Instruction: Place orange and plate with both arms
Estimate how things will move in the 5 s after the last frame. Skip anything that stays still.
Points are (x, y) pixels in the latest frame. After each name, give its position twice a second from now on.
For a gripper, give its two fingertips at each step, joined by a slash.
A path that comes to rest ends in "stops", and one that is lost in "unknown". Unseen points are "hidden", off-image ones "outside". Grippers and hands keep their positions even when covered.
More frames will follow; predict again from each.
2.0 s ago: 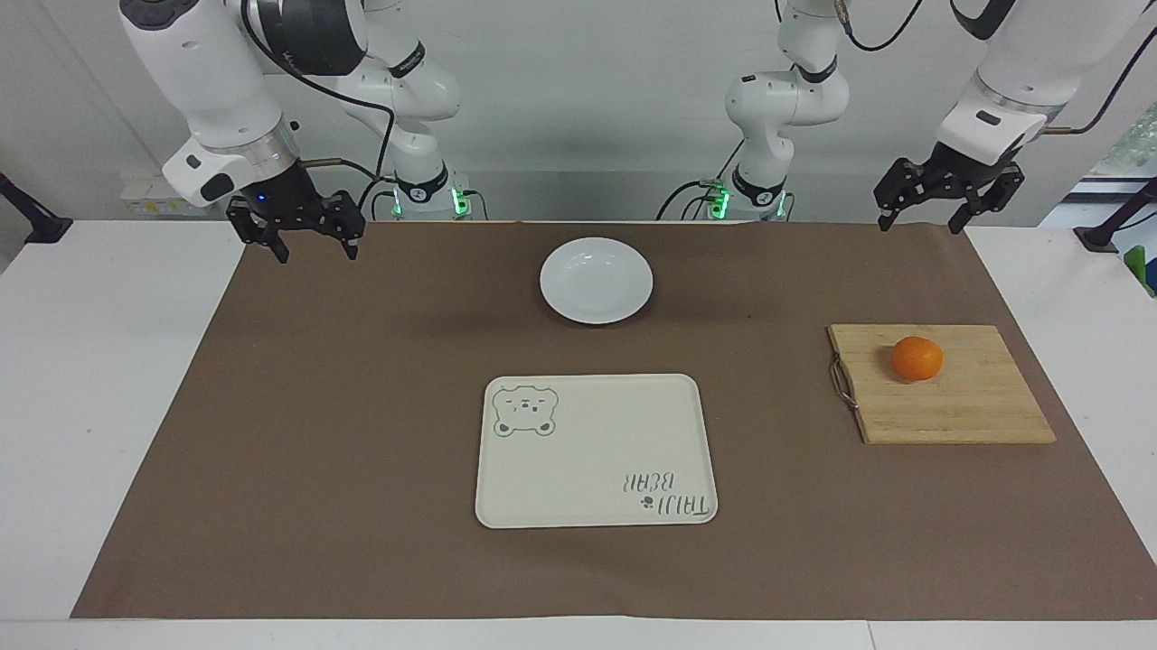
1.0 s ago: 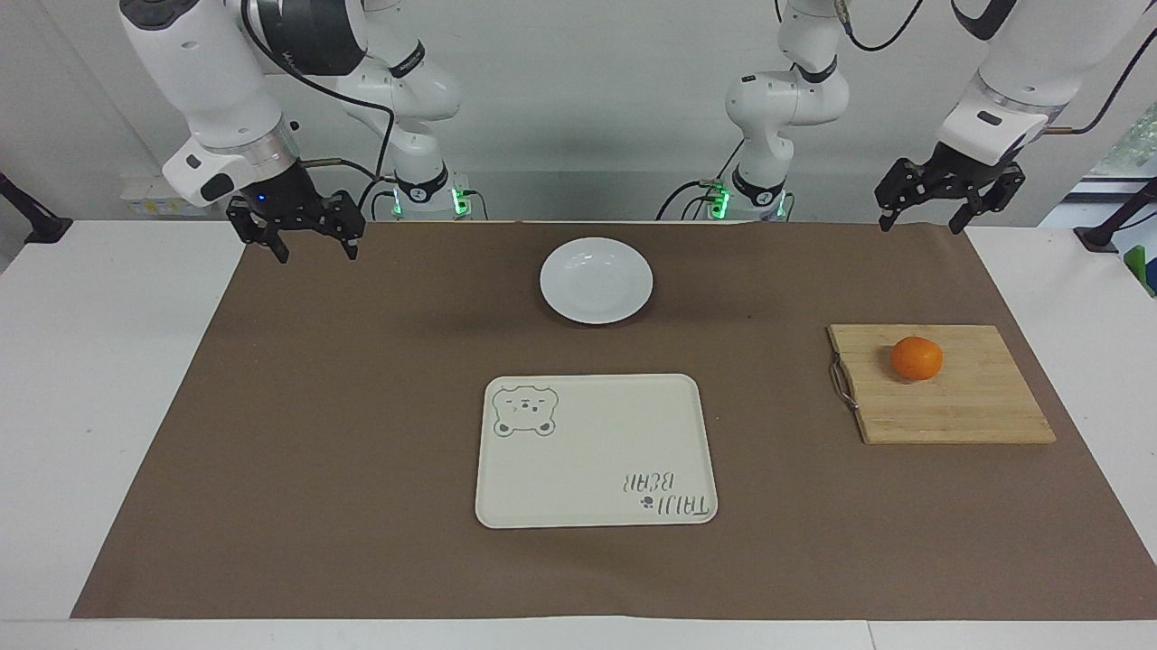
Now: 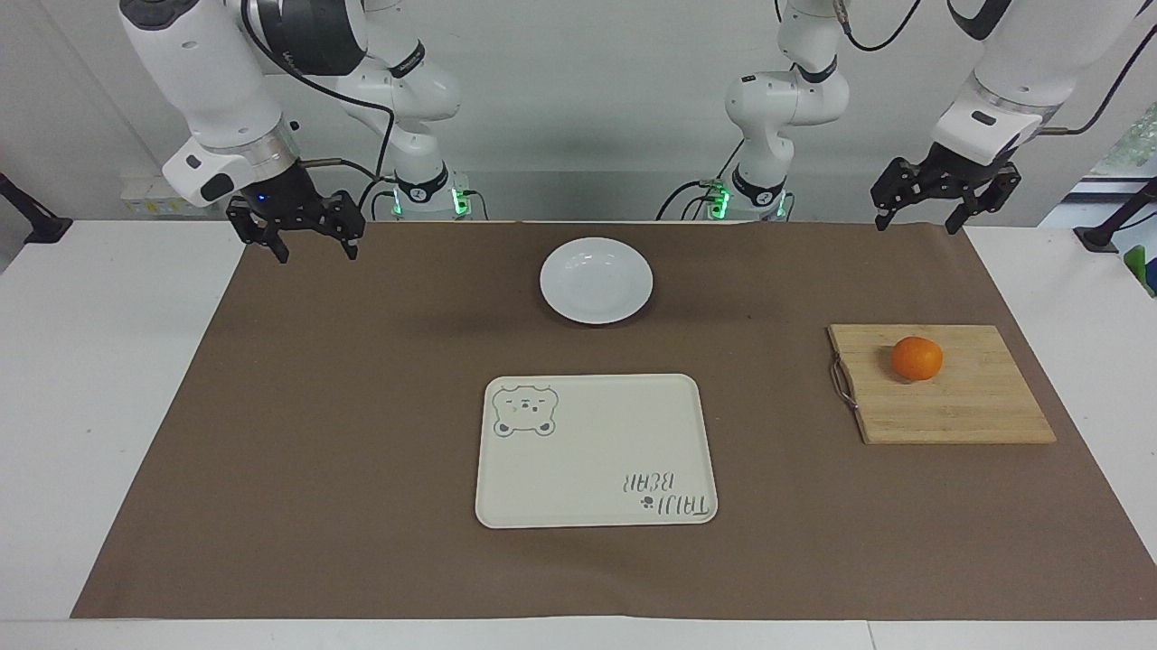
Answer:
robot's left gripper: (885, 226)/(950, 228) (886, 226)/(951, 227) (886, 226)/(952, 227) (887, 226)/(952, 228) (890, 227)/(955, 228) (900, 230)/(964, 229) (924, 254)/(985, 251) (938, 288)/(994, 282) (936, 309)/(989, 302) (932, 339)/(979, 329) (932, 367)/(974, 352)

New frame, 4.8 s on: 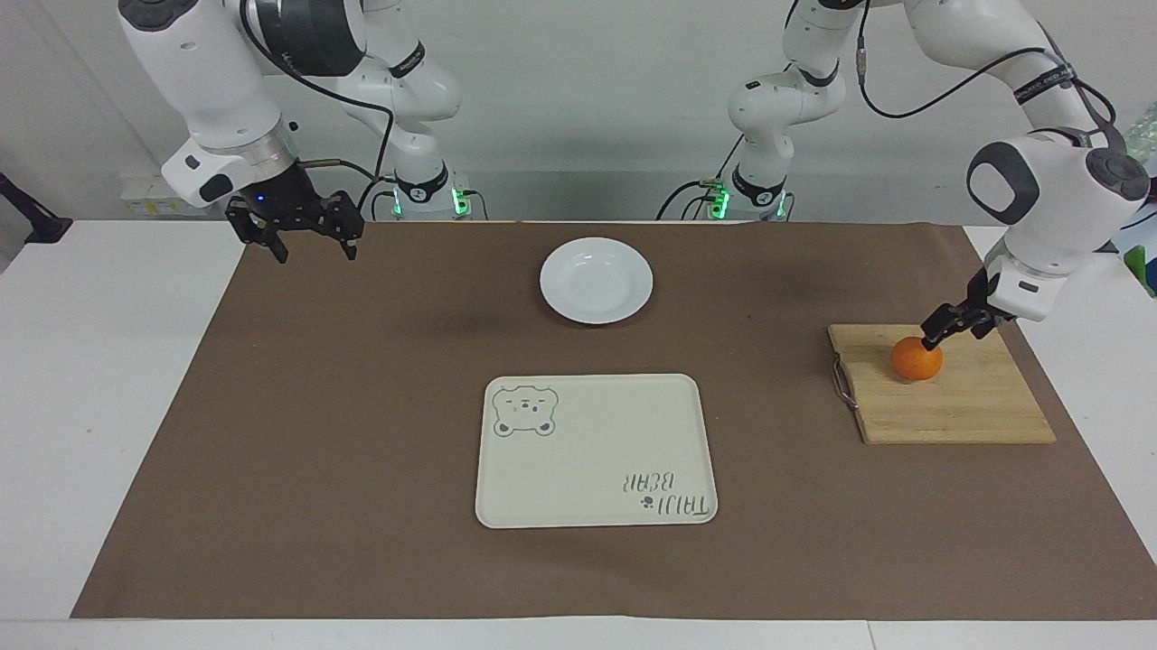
orange: (917, 358) (917, 358) (917, 358) (917, 358) (917, 358) (917, 358) (913, 353) (911, 349) (855, 324) (741, 300) (641, 286)
robot's left gripper: (931, 357)/(975, 344) (931, 371)/(970, 353) (922, 372)/(957, 351) (916, 378)/(949, 357) (916, 378)/(949, 358) (918, 376)/(944, 361) (914, 371)/(940, 357) (920, 355)/(949, 341) (820, 331)/(857, 325) (692, 308)/(730, 307) (612, 297)/(647, 296)

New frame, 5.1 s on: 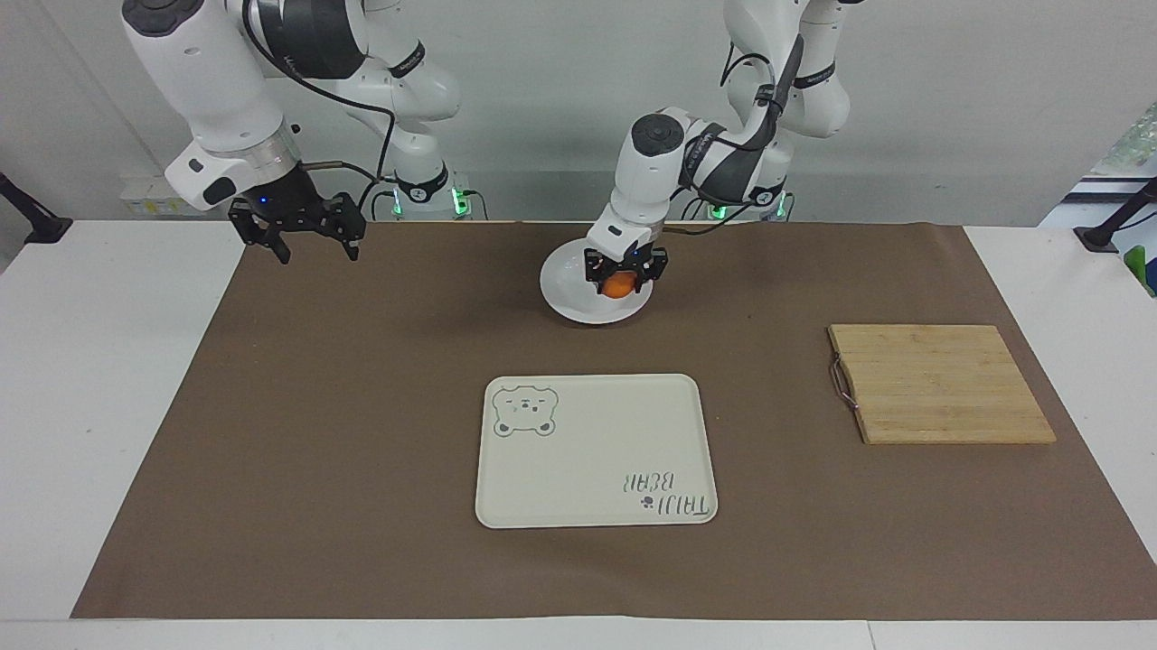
orange: (618, 283) (613, 287) (608, 289) (600, 297) (598, 296) (600, 295) (600, 294) (602, 296) (612, 296) (612, 296) (627, 290)
robot's left gripper: (599, 294)/(634, 292) (594, 300)/(626, 298) (591, 299)/(625, 296) (586, 298)/(629, 294) (619, 293)/(666, 288) (738, 281)/(795, 282) (835, 237)/(901, 242) (859, 223)/(923, 230) (858, 225)/(923, 231) (878, 237)/(943, 239) (876, 239)/(940, 239)
robot's right gripper: (288, 257)/(351, 255) (303, 258)/(364, 255) (356, 270)/(410, 262) (426, 284)/(471, 272) (465, 290)/(503, 271) (505, 296)/(538, 276) (529, 294)/(557, 278) (542, 292)/(566, 279) (566, 286)/(570, 284) stops

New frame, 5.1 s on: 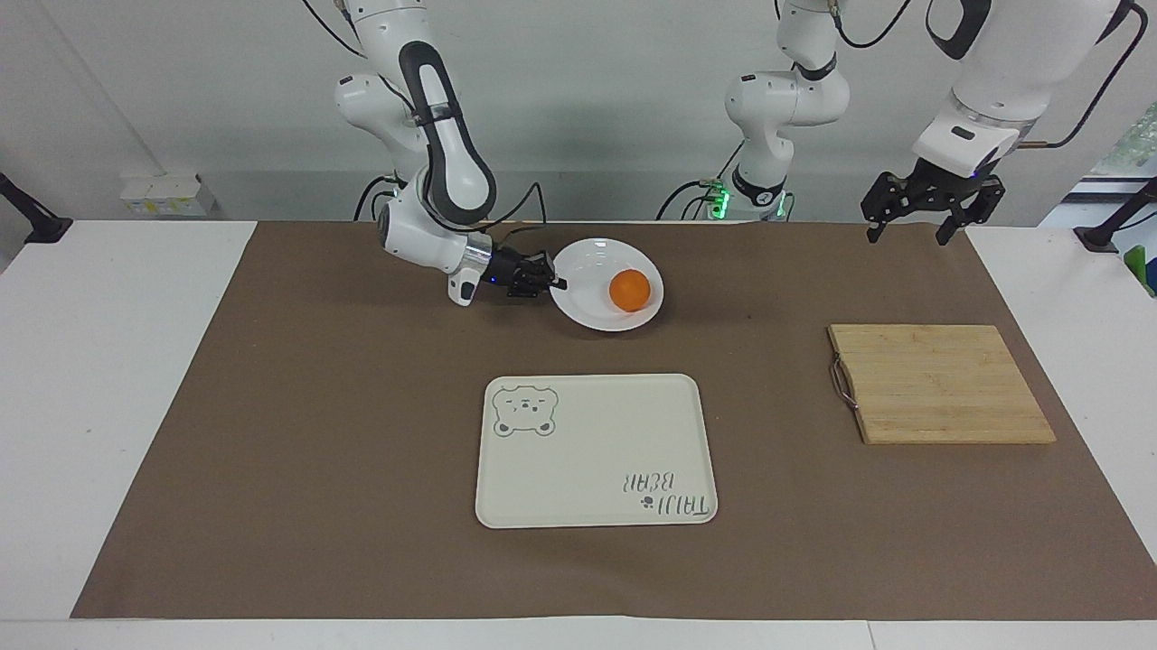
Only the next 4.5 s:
orange: (629, 289) (619, 292) (624, 369) (625, 408) (618, 436) (617, 423) (610, 410) stops
white plate: (606, 283) (597, 301) (602, 358) (600, 396) (591, 436) stops
robot's left gripper: (876, 239)/(940, 239) (881, 235)/(947, 235) (889, 240)/(955, 241) stops
robot's right gripper: (562, 288)/(564, 286) (549, 313)/(551, 312) (552, 359)/(554, 358) (550, 408)/(552, 407) (534, 431)/(541, 429) (498, 431)/(528, 416) (455, 421)/(495, 399) (369, 372)/(421, 355) (292, 317)/(350, 316) (263, 255)/(326, 257)

